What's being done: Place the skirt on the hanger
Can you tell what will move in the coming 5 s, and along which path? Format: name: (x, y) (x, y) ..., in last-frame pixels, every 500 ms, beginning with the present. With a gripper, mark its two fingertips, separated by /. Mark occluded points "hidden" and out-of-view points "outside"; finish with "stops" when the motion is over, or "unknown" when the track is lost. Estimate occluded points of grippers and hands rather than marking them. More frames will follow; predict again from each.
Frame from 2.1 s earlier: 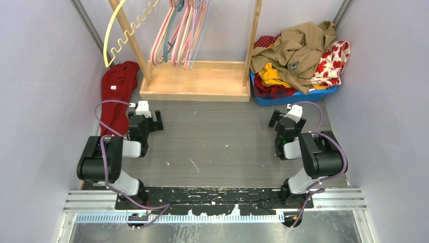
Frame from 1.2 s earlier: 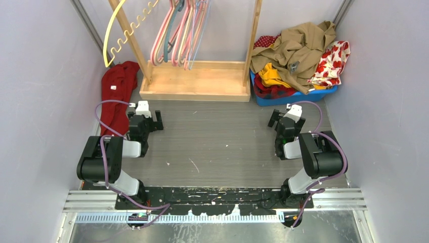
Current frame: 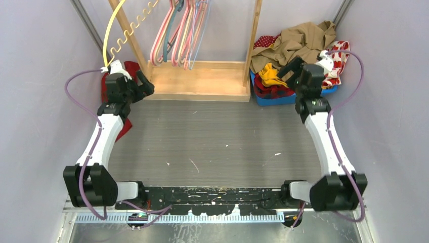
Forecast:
brown pleated skirt: (296, 54) (296, 54) (296, 54) (296, 54) (296, 54) (296, 54) (288, 59) (275, 77) (266, 102) (259, 122) (256, 131)
robot's left gripper: (135, 94)/(152, 86) (151, 112)/(165, 102) (154, 112)/(168, 103) (161, 108)/(176, 102) (165, 111)/(179, 105) (167, 111)/(180, 106) (165, 108)/(178, 103) (162, 113)/(176, 108) (174, 132)/(187, 132) (201, 151)/(217, 152) (210, 134)/(226, 136)
robot's right gripper: (283, 69)/(299, 81) (276, 47)/(284, 56) (272, 56)/(281, 66) (292, 55)/(301, 62) (297, 66)/(307, 71) (298, 75)/(300, 75) (301, 61)/(301, 61) (306, 56)/(306, 56) (281, 76)/(281, 76) (243, 91)/(243, 91) (240, 102)/(241, 102)

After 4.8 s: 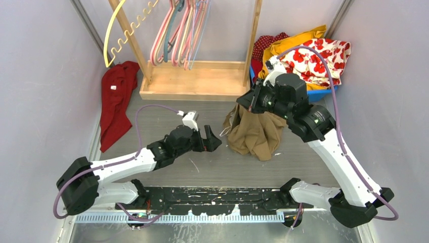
brown pleated skirt: (256, 129) (255, 136) (256, 138) (257, 139) (253, 134) (246, 125) (245, 125) (244, 132) stops
robot's left gripper: (205, 140)/(221, 141) (214, 130)/(229, 132) (224, 134)/(233, 135) (223, 145)/(229, 145) (219, 142)/(220, 142) (184, 91)/(186, 90) (196, 139)/(205, 139) (191, 130)/(203, 132) (191, 125)/(202, 126) (200, 120)/(209, 122) (204, 117)/(209, 118)
robot's right gripper: (238, 100)/(238, 100) (244, 106)/(244, 106) (247, 107)/(247, 107) (246, 106)/(247, 106) (247, 106)/(247, 106) (232, 82)/(232, 82) (237, 91)/(237, 91) (241, 109)/(241, 109) (241, 110)/(241, 110) (243, 114)/(243, 114) (244, 114)/(244, 114)

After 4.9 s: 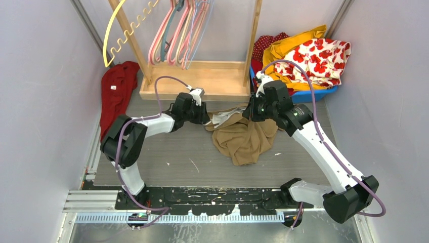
brown pleated skirt: (243, 133) (243, 133) (243, 133) (236, 131) (218, 128) stops
robot's left gripper: (204, 117)/(209, 118) (202, 121)/(208, 122) (203, 122)/(204, 122) (197, 114)/(197, 114) (163, 103)/(164, 103) (183, 117)/(183, 117) (194, 120)/(194, 120) (198, 117)/(198, 117) (198, 118)/(199, 118) (199, 117)/(199, 117) (200, 115)/(200, 115)
robot's right gripper: (244, 114)/(244, 114) (244, 114)/(244, 114) (244, 115)/(244, 115) (242, 111)/(242, 111) (221, 92)/(221, 92) (237, 138)/(237, 138) (239, 142)/(245, 143) (235, 142)/(239, 142) (234, 137)/(239, 139) (235, 134)/(240, 136) (237, 132)/(243, 134)

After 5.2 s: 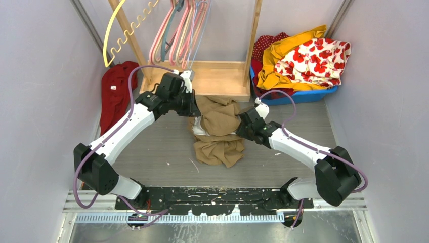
robot's left gripper: (200, 114)/(200, 114) (200, 114)/(200, 114) (200, 114)/(200, 114) (200, 114)/(200, 114) (200, 114)/(200, 114) (194, 111)/(194, 111) (188, 104)/(189, 104) (186, 107)/(186, 107) (187, 118)/(187, 118) stops
robot's right gripper: (238, 130)/(244, 133) (238, 127)/(244, 130) (238, 124)/(245, 128) (241, 123)/(246, 126) (243, 126)/(243, 126) (245, 120)/(245, 120) (242, 113)/(242, 113) (231, 113)/(231, 113) (236, 141)/(236, 141) stops

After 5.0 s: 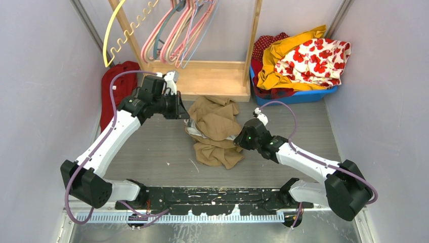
brown pleated skirt: (214, 131) (214, 131) (215, 131) (215, 127) (210, 110) (201, 97) (197, 83) (201, 99) (207, 125) (207, 133) (206, 135)
robot's left gripper: (188, 116)/(189, 116) (188, 116)/(189, 116) (188, 114)/(188, 114) (177, 95)/(178, 95) (158, 61)/(159, 61) (152, 51)/(152, 51) (145, 34)/(145, 34) (166, 95)/(166, 95) (182, 139)/(183, 139) (188, 160)/(188, 160) (186, 165)/(186, 165)
robot's right gripper: (235, 141)/(237, 141) (234, 142)/(237, 142) (238, 139)/(238, 140) (238, 113)/(238, 113) (246, 71)/(246, 71) (246, 57)/(246, 57) (236, 38)/(236, 38) (235, 90)/(236, 90) (240, 129)/(240, 129) (247, 156)/(247, 156) (250, 170)/(252, 172)

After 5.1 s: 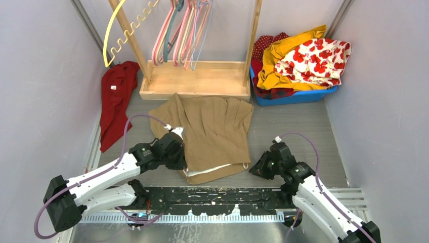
robot's left gripper: (186, 166)/(186, 166) (184, 169)/(185, 169) (177, 173)/(185, 174) (169, 159)/(189, 161) (153, 127)/(174, 125) (157, 123)/(177, 122) (162, 130)/(181, 130) (163, 134)/(181, 133) stops
robot's right gripper: (250, 172)/(252, 173) (250, 172)/(253, 174) (248, 157)/(252, 159) (241, 138)/(250, 140) (222, 87)/(238, 89) (202, 40)/(212, 41) (193, 33)/(201, 33) (187, 36)/(193, 36) (191, 36)/(194, 36) (195, 38)/(197, 38) (202, 36)/(204, 36)

